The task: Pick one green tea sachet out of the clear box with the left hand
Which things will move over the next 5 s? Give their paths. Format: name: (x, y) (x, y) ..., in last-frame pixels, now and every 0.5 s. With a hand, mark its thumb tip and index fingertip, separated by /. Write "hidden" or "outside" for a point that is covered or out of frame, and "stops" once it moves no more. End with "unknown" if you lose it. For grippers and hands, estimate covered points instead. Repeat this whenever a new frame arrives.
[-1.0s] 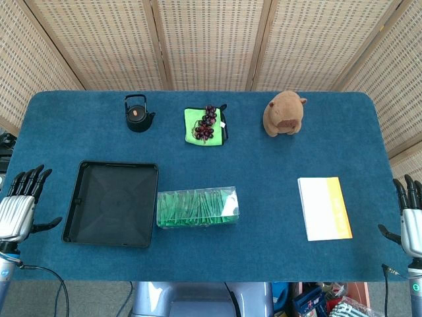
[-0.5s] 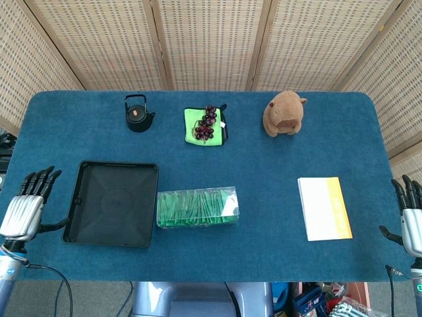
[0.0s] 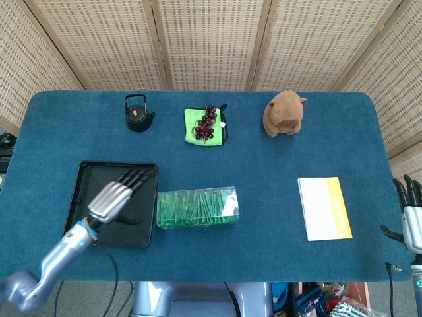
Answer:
clear box with hinged lid: (198, 207) (198, 207) (198, 207) (197, 205) (197, 195) stops
left robot hand: (142, 221)/(153, 173) (185, 226)/(207, 182) (194, 222)/(214, 179) (189, 199)/(206, 164) (182, 173)/(193, 142) (176, 175)/(186, 147) (178, 202)/(191, 187) (179, 208)/(192, 196) (181, 210)/(194, 198) (182, 212)/(197, 199) (182, 214)/(194, 204)
right robot hand: (380, 226)/(394, 179) (385, 226)/(400, 179) stops

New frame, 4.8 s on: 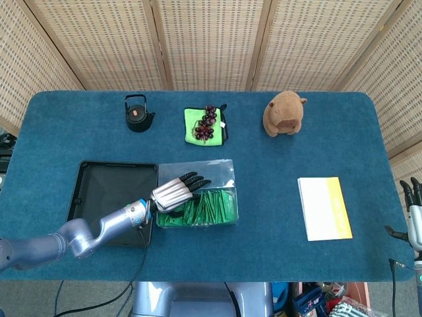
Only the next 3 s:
green tea sachet: (189, 211) (189, 213) (193, 210) (194, 202) (182, 190) (138, 193) (102, 201)
left robot hand: (183, 214)/(197, 201) (181, 214)/(189, 207) (183, 211)/(189, 205) (181, 205)/(188, 198) (167, 194)/(175, 187) (123, 195)/(129, 173) (87, 202)/(92, 165)
right robot hand: (385, 227)/(401, 180) (385, 227)/(400, 181) (385, 227)/(400, 181) (384, 227)/(399, 181) (381, 228)/(395, 181) (378, 229)/(391, 182) (376, 230)/(388, 183)

